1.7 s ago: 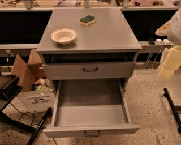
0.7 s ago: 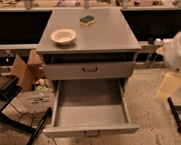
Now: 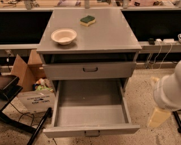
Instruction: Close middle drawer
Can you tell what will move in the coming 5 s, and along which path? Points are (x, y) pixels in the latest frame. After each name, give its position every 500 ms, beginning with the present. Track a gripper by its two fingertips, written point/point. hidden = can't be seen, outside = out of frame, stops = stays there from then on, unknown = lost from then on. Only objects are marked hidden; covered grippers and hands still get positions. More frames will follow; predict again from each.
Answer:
grey drawer with black handle: (91, 108) (91, 108) (91, 108) (91, 108) (91, 108) (91, 108) (90, 107) (90, 106) (91, 103) stops
robot gripper: (152, 78)/(150, 126) (146, 95)/(146, 138) (144, 101)/(145, 142) (142, 107)/(143, 144) (133, 122)/(134, 142) (125, 131)/(125, 138) (118, 132)/(119, 136) (114, 130)/(114, 133) (111, 126)/(111, 129) (112, 126)/(112, 129) (114, 134)/(113, 137)

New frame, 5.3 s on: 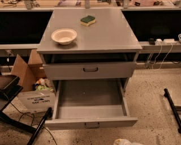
grey drawer with black handle: (91, 102) (91, 102) (91, 102) (91, 99) (91, 95) (90, 92) (91, 90) (90, 89) (90, 88) stops
robot gripper: (115, 142)/(115, 144) (111, 138)/(110, 142) (107, 131)/(106, 135) (106, 126)/(105, 129) (105, 120)/(104, 124) (103, 114)/(102, 117) (102, 112)/(100, 114) (101, 110)/(100, 112) (100, 108)/(99, 110) (99, 105)/(98, 108) (99, 104)/(98, 107)

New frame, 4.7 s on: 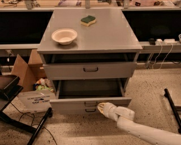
grey drawer with black handle: (90, 87) (90, 87) (90, 85) (90, 83) (90, 81) (90, 81) (90, 81) (90, 80) (90, 79) (89, 78) (89, 78)
robot gripper: (99, 105)/(98, 107) (99, 104)/(98, 107) (99, 102)/(97, 108) (100, 100)/(97, 111) (101, 97)/(96, 114) (102, 97)/(99, 108) (104, 96)/(102, 103) (105, 95)/(104, 99) (105, 94)/(104, 97) (104, 93)/(103, 96) (104, 92)/(103, 97)

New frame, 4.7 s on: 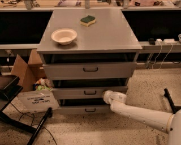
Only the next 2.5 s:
robot gripper: (104, 92)/(103, 95) (104, 92)/(103, 97) (104, 91)/(102, 100) (107, 93)/(105, 103) (115, 100)/(113, 109) (123, 107)/(121, 115)

